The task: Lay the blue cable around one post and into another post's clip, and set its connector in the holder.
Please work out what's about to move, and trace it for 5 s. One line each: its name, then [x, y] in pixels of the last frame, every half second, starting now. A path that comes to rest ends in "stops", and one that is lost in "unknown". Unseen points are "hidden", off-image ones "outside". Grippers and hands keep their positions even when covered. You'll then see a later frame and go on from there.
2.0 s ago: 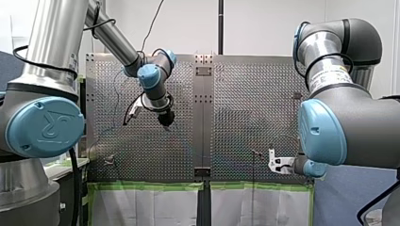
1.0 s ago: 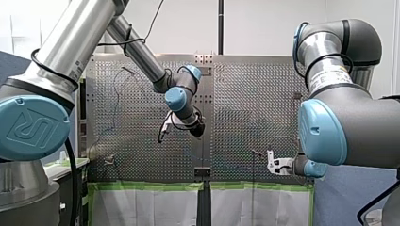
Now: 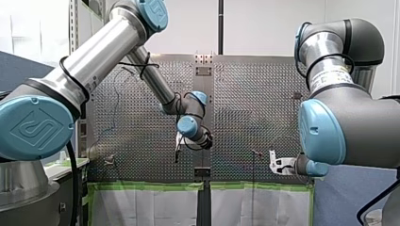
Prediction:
robot's left gripper: [209, 144] [212, 148] [212, 160] [216, 162] [219, 155] [218, 159] [228, 153] [231, 159] [226, 161] [215, 160] [209, 157]

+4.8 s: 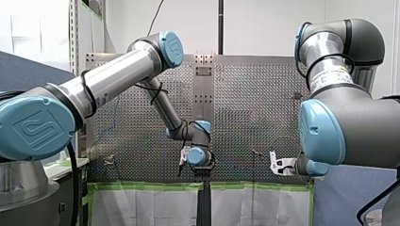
robot's left gripper: [211, 158] [208, 156] [212, 157] [214, 157] [216, 157] [216, 157] [216, 157] [216, 157] [217, 157] [221, 158] [227, 154]
robot's right gripper: [277, 166] [278, 166] [279, 166] [280, 167] [280, 167] [281, 167] [280, 167] [280, 167] [280, 168] [284, 168] [289, 167]

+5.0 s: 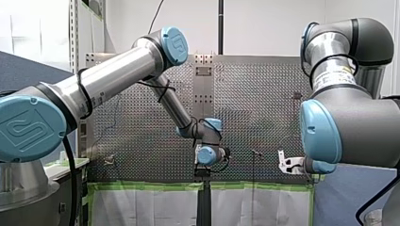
robot's left gripper: [227, 154] [231, 153] [237, 153] [236, 155] [236, 155] [237, 160] [237, 158] [239, 155] [242, 151] [241, 151] [237, 154]
robot's right gripper: [289, 167] [294, 163] [297, 161] [299, 160] [298, 159] [298, 158] [299, 157] [299, 155] stops

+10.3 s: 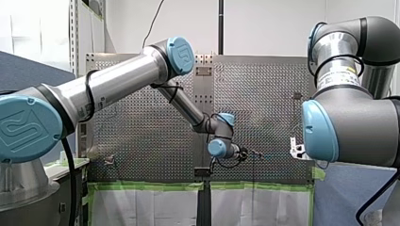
robot's left gripper: [245, 155] [248, 158] [250, 157] [250, 158] [250, 158] [245, 150] [242, 136] [239, 127] [232, 119] [227, 111] [213, 106]

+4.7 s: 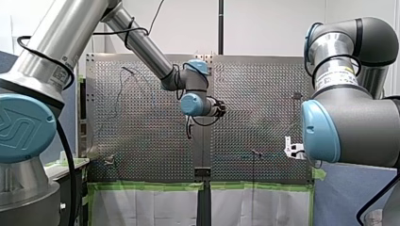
thin blue cable: [191, 133] [191, 133] [191, 133] [191, 133] [191, 133] [192, 130] [194, 127] [196, 124] [198, 122] stops
robot's left gripper: [222, 109] [208, 109] [196, 116] [187, 128] [183, 136] stops
robot's right gripper: [293, 152] [292, 152] [292, 152] [291, 152] [292, 152] [294, 149] [293, 143] [292, 127] [287, 118] [288, 107] [292, 103]

